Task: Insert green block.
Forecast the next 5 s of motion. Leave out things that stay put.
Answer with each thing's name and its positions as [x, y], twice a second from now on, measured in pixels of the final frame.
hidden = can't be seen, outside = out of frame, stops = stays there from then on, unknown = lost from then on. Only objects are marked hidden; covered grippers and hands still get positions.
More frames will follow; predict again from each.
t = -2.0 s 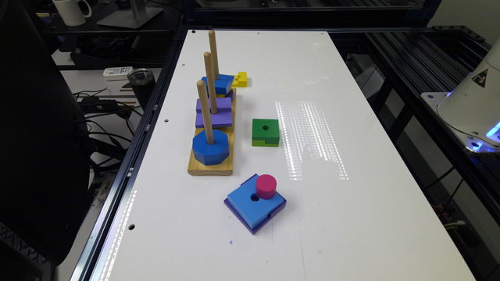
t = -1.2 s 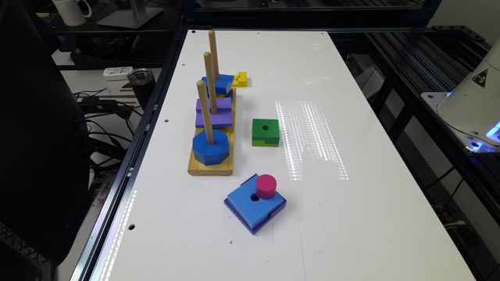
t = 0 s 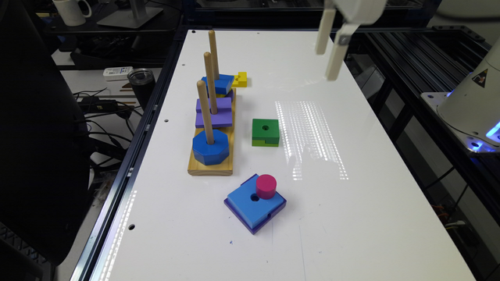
gripper: [322, 55] [290, 85] [280, 93] [280, 94] [280, 94] [276, 112] [275, 123] [274, 128] stops

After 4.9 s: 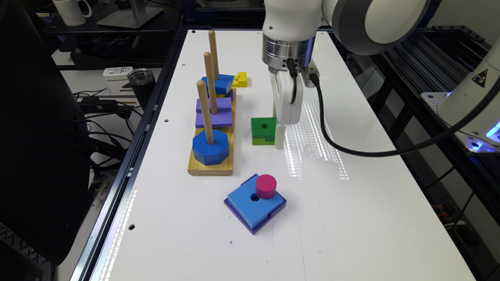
green block with hole: [265, 131] [265, 131] [265, 131] [265, 131] [265, 131] [265, 119] [265, 107] [267, 87] [272, 61] [273, 39] [272, 31]
gripper: [274, 128] [274, 128] [274, 128] [274, 128] [274, 128] [273, 124] [274, 108] [278, 85] [284, 61] [286, 40] [286, 31]

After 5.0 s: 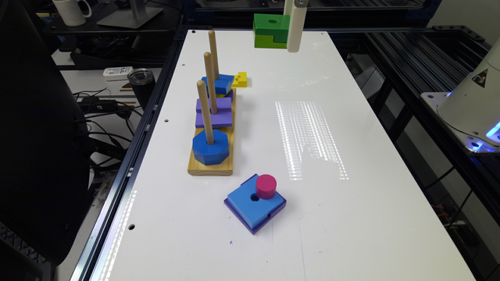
green block with hole: [272, 31] [272, 31] [272, 31] [272, 31] [269, 33] [258, 37] [239, 44] [219, 52] [211, 54] [204, 57] [201, 59]
gripper: [286, 31] [286, 30] [286, 31] [286, 31] [285, 32] [274, 37] [256, 45] [240, 51] [228, 56] [225, 57] [224, 58]

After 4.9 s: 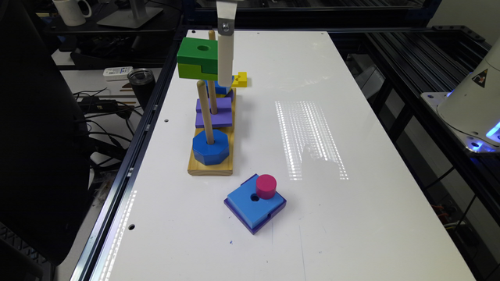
green block with hole: [201, 59] [202, 60] [202, 60] [199, 58] [198, 55] [197, 59] [197, 64] [198, 69] [197, 70] stops
gripper: [224, 58] [225, 59] [225, 59] [225, 59] [222, 55] [221, 57] [220, 63] [219, 67] [219, 67] [219, 72] [219, 72]

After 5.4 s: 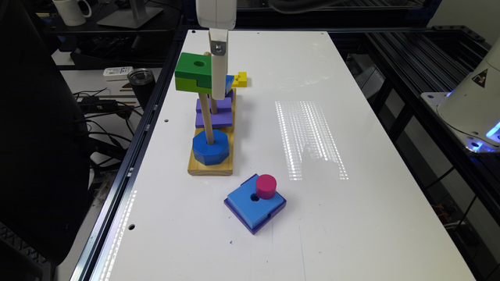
green block with hole: [197, 73] [197, 73] [200, 74] [204, 74] [206, 73] [208, 73] [208, 73] [208, 72] [208, 72] stops
gripper: [219, 72] [219, 72] [222, 74] [229, 73] [229, 72] stops

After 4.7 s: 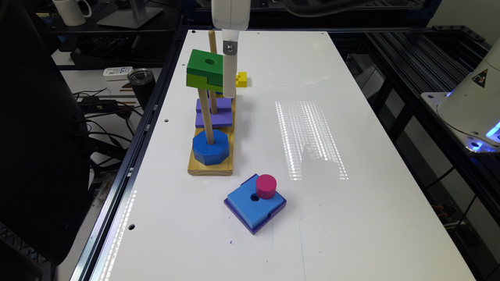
gripper: [228, 71] [225, 68] [225, 69] [225, 70] [225, 73] [224, 75] [224, 76] [223, 81] stops

